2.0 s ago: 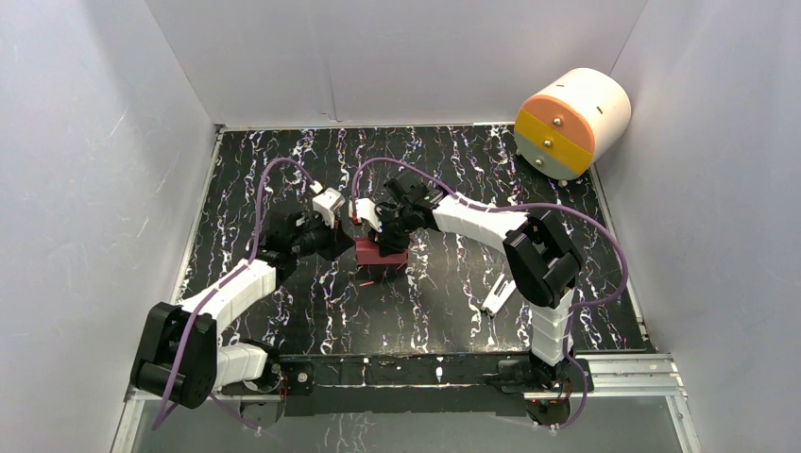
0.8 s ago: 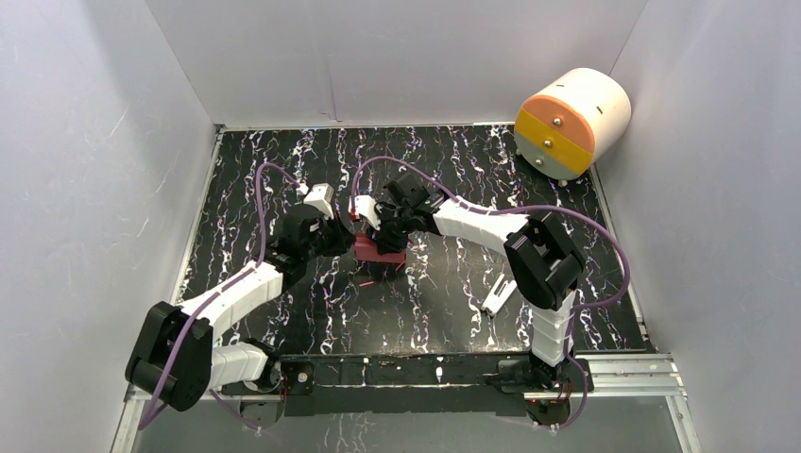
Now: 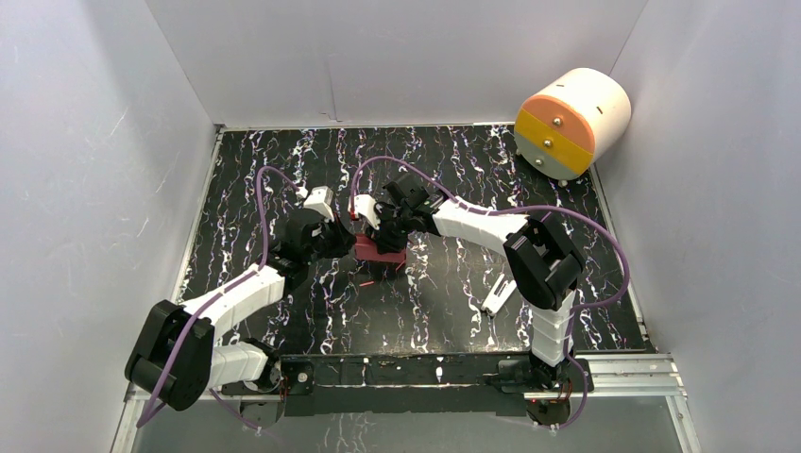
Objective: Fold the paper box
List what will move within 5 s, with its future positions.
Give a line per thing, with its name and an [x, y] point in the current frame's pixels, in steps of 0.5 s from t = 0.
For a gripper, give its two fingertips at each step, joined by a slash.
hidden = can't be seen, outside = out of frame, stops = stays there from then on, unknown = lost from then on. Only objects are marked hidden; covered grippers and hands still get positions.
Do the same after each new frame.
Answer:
robot's right gripper: [379, 250]/[380, 242] [379, 250]/[382, 238] [380, 240]/[389, 216] [399, 237]/[412, 212] [406, 236]/[411, 228] [405, 235]/[408, 233] [406, 234]/[407, 233] [407, 232]/[407, 232] stops

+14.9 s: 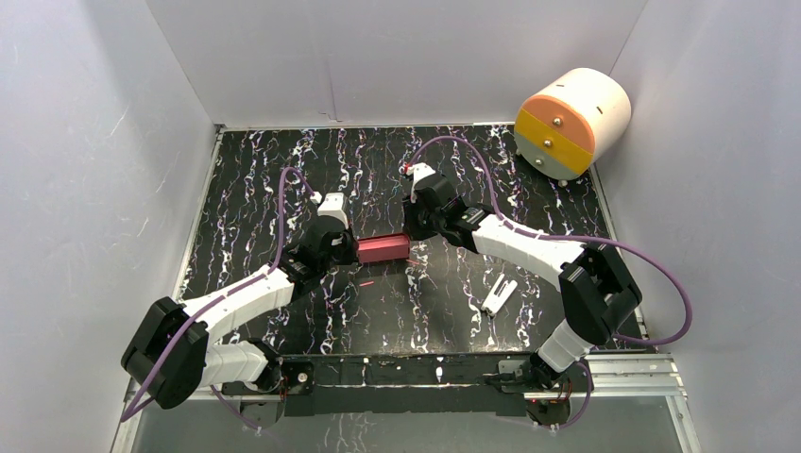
robot's left gripper: [355, 244]/[357, 244] [355, 244]/[357, 244] [355, 244]/[357, 244] [355, 244]/[357, 244] [356, 245]/[357, 245] [355, 247]/[357, 247] [344, 258]/[358, 257] [334, 246]/[348, 235] [350, 236]/[356, 230] stops

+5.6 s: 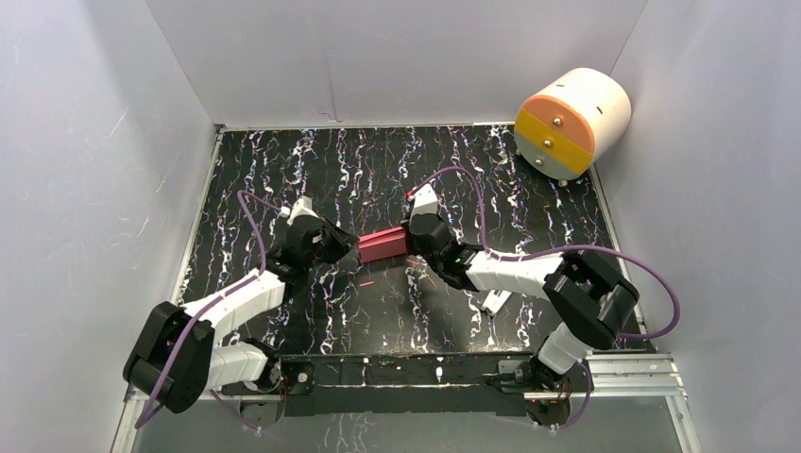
robot's left gripper: [356, 241]/[358, 239] [351, 243]/[356, 240] [349, 244]/[357, 239] [334, 253]/[346, 249] [329, 240]/[344, 237] [334, 238]/[353, 240] [357, 233]/[375, 243] [367, 235]/[382, 255] [368, 235]/[382, 256] [369, 246]/[377, 258] [369, 247]/[377, 260]
robot's right gripper: [407, 231]/[407, 231] [406, 231]/[406, 231] [405, 231]/[405, 231] [394, 240]/[405, 235] [392, 243]/[406, 235] [397, 235]/[414, 226] [403, 233]/[424, 229] [398, 231]/[419, 236] [393, 229]/[412, 236] [394, 232]/[404, 236] [397, 236]/[403, 238]

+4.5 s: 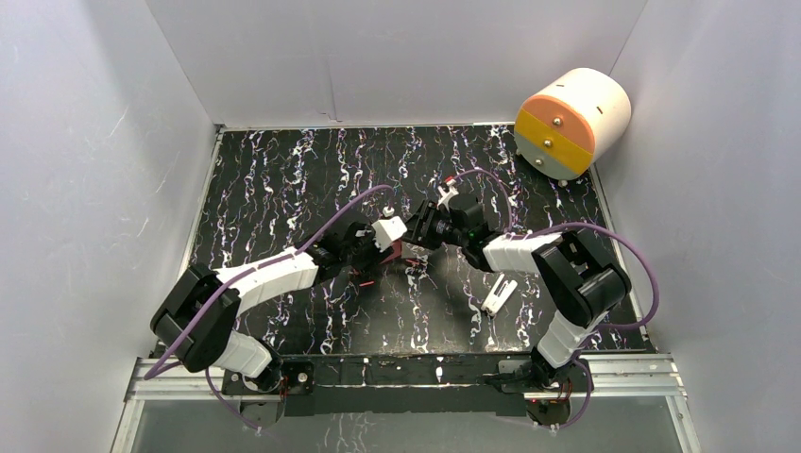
robot's left gripper: [369, 245]/[377, 259] [369, 247]/[377, 259] [359, 230]/[385, 249] [323, 241]/[349, 228] [336, 262]/[350, 244] [348, 265]/[354, 256] [351, 265]/[353, 260] [349, 259]/[351, 256] stops

